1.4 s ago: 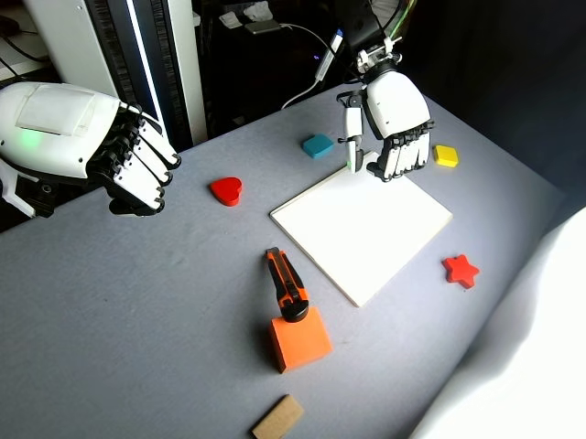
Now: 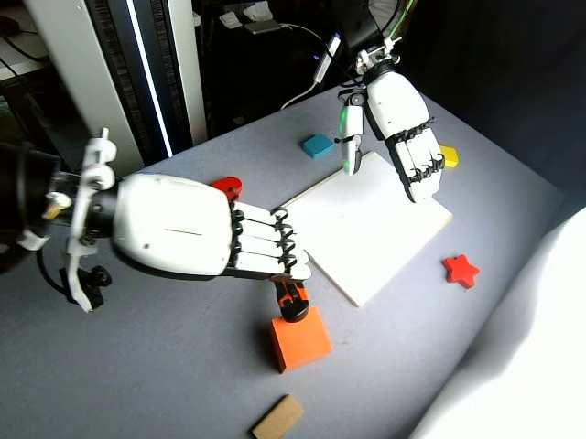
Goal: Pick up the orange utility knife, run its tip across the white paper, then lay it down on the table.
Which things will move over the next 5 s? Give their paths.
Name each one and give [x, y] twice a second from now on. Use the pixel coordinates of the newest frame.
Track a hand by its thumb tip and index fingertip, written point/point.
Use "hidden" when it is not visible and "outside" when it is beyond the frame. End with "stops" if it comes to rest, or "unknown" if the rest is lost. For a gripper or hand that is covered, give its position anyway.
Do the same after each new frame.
orange and black utility knife: [287, 284] [287, 284] [287, 284] [287, 284] [287, 284] [291, 282] [293, 281] hidden hidden [363, 223] [362, 223]
orange cube: [300, 339] [300, 339] [300, 339] [300, 339] [300, 339] [302, 338] [281, 342] [247, 348] stops
left robot hand: [252, 222]/[287, 218] [269, 233]/[301, 231] [285, 243]/[316, 245] [293, 251]/[329, 254] [295, 257]/[340, 261] [295, 258]/[337, 262] [293, 260]/[324, 264] [302, 253]/[319, 257] [334, 230]/[351, 236] [365, 208]/[383, 215] [370, 204]/[386, 210]
right robot hand: [351, 174]/[414, 200] [348, 173]/[412, 200] [346, 173]/[410, 200] [343, 174]/[407, 202] [340, 176]/[404, 204] [341, 176]/[405, 204] [342, 176]/[406, 205] [349, 177]/[414, 205] [373, 179]/[438, 204] [397, 181]/[463, 203] [403, 182]/[469, 203]

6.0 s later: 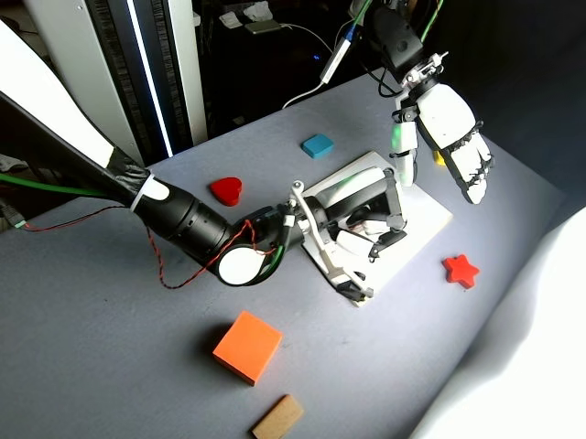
orange and black utility knife: [359, 222] [349, 226] [340, 226] hidden hidden [270, 233] [251, 242] [248, 249] stops
orange cube: [247, 348] [247, 348] [244, 348] [227, 352] [205, 365] [200, 369] stops
left robot hand: [365, 206]/[379, 210] [353, 209]/[367, 213] [337, 213]/[350, 219] [305, 233]/[318, 243] [295, 233]/[308, 246] [284, 211]/[296, 226] [262, 220]/[274, 235] [260, 226]/[291, 252] [256, 219]/[299, 249] [192, 184]/[223, 234] [192, 196]/[188, 237]
right robot hand: [407, 185]/[473, 202] [407, 185]/[473, 202] [407, 186]/[474, 203] [396, 187]/[463, 208] [359, 188]/[423, 219] [357, 188]/[421, 219] [356, 188]/[420, 219] [357, 188]/[420, 219] [358, 188]/[420, 219] [356, 188]/[390, 211] [336, 180]/[355, 184]

